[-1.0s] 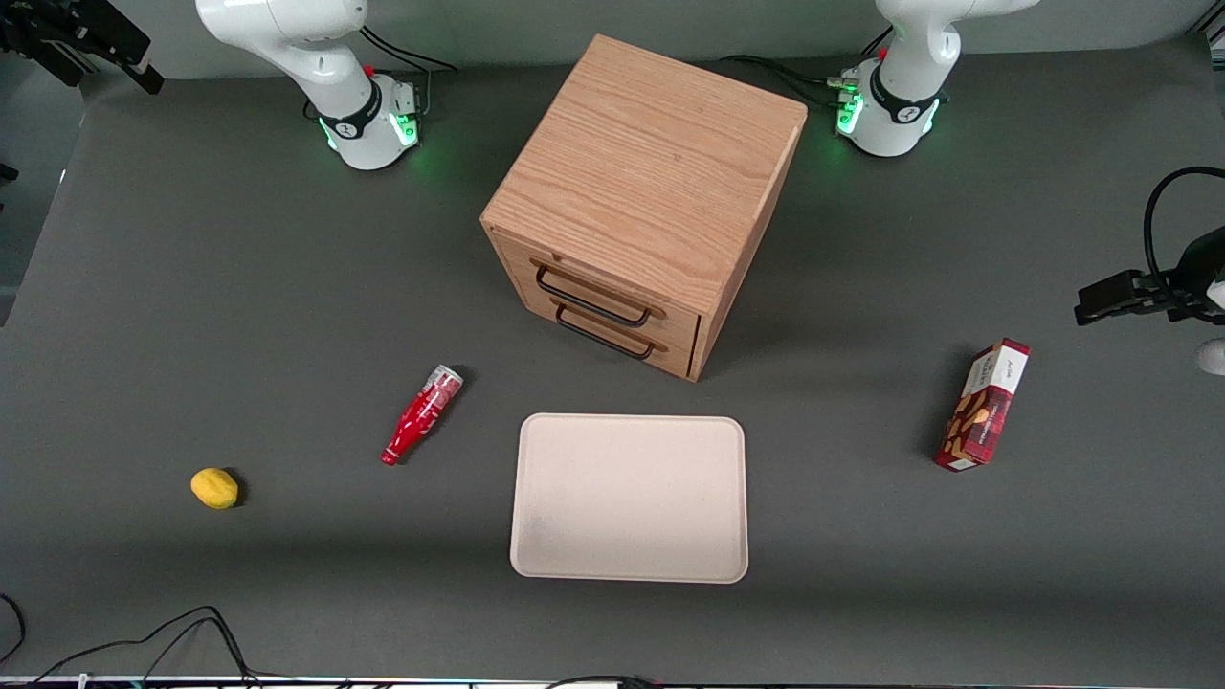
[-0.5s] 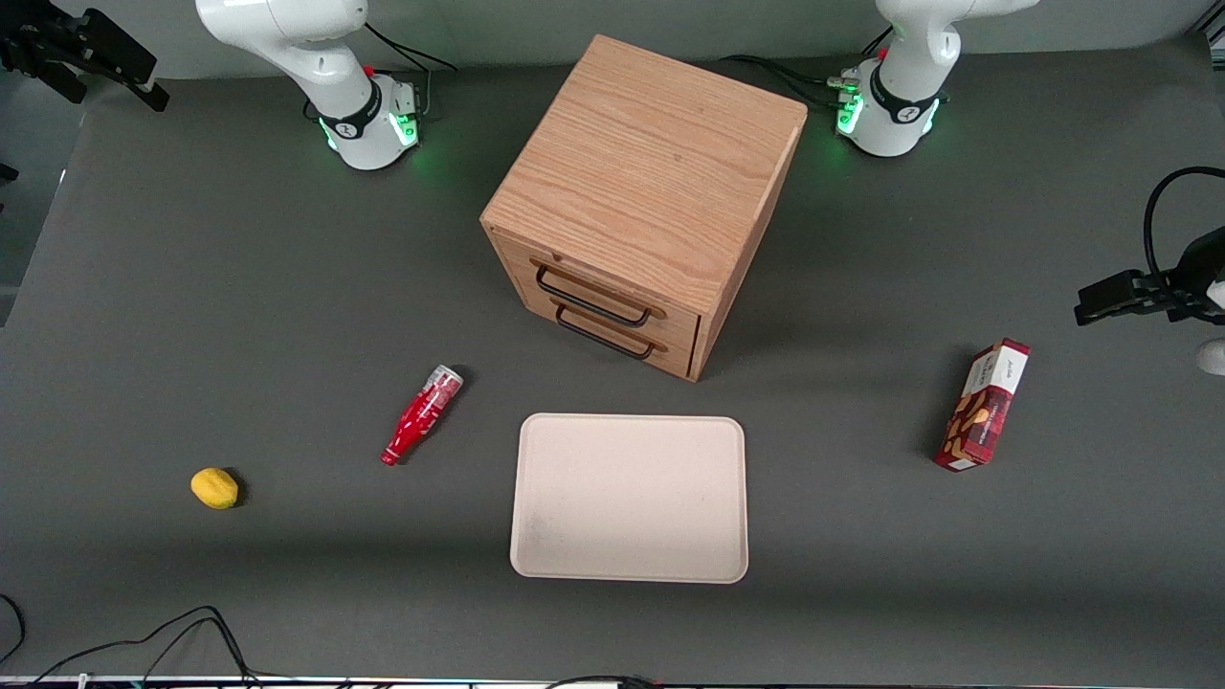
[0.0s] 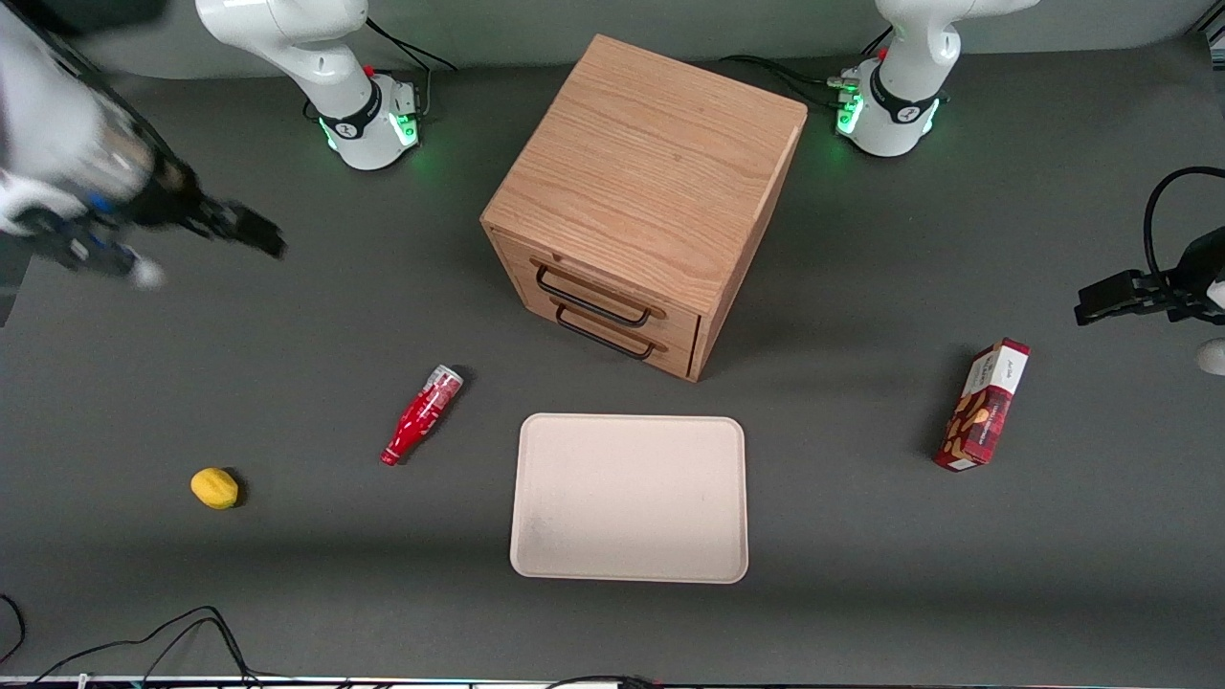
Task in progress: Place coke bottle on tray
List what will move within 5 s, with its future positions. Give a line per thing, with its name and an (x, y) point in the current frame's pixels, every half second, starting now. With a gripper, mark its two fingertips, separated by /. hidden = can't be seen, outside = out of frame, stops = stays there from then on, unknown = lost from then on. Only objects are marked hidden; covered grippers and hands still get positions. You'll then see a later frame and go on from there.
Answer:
red coke bottle: (423, 411) (423, 411) (423, 411) (423, 413) (419, 415) (381, 405) (421, 424) (515, 464) (539, 476) stops
gripper: (219, 233)/(282, 250) (384, 372)/(427, 400) (413, 397)/(449, 425) (421, 403)/(443, 419) (417, 405)/(439, 421) (356, 395)/(387, 407) (450, 413)/(485, 418) (523, 459)/(551, 465) (533, 469)/(561, 474) (533, 470)/(561, 474) (522, 467)/(569, 475)

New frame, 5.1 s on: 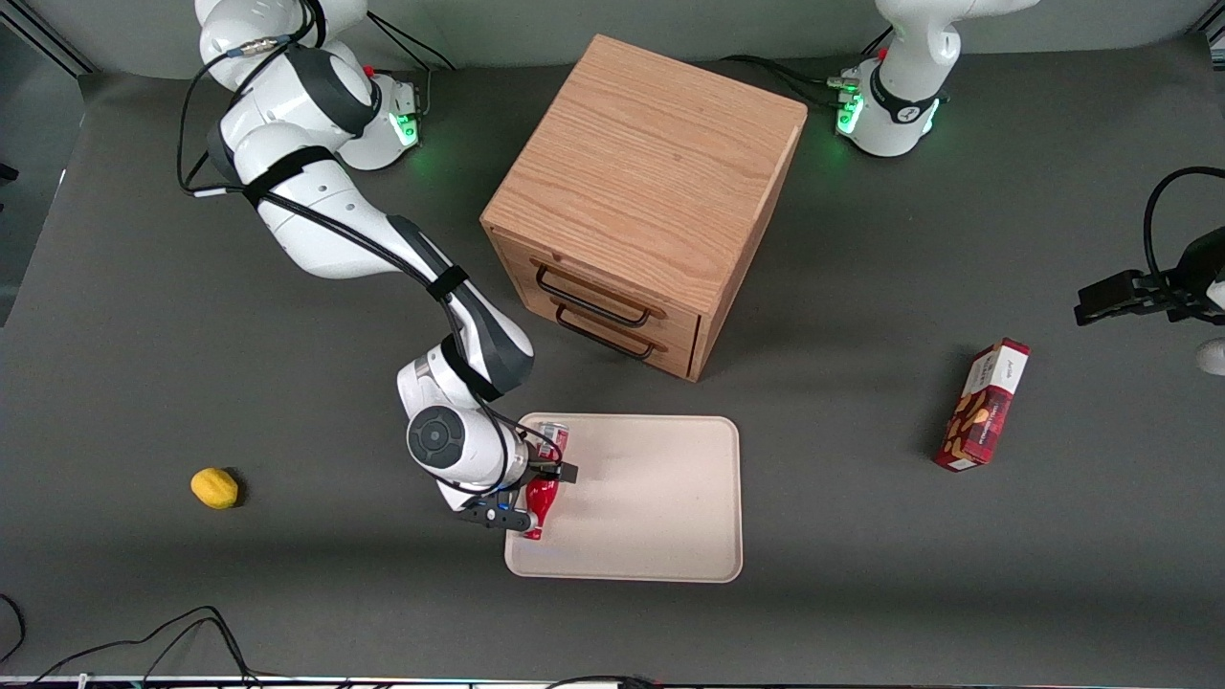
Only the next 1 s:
gripper: (522, 467)/(569, 475) (528, 478)/(578, 484) (423, 415)/(490, 422)

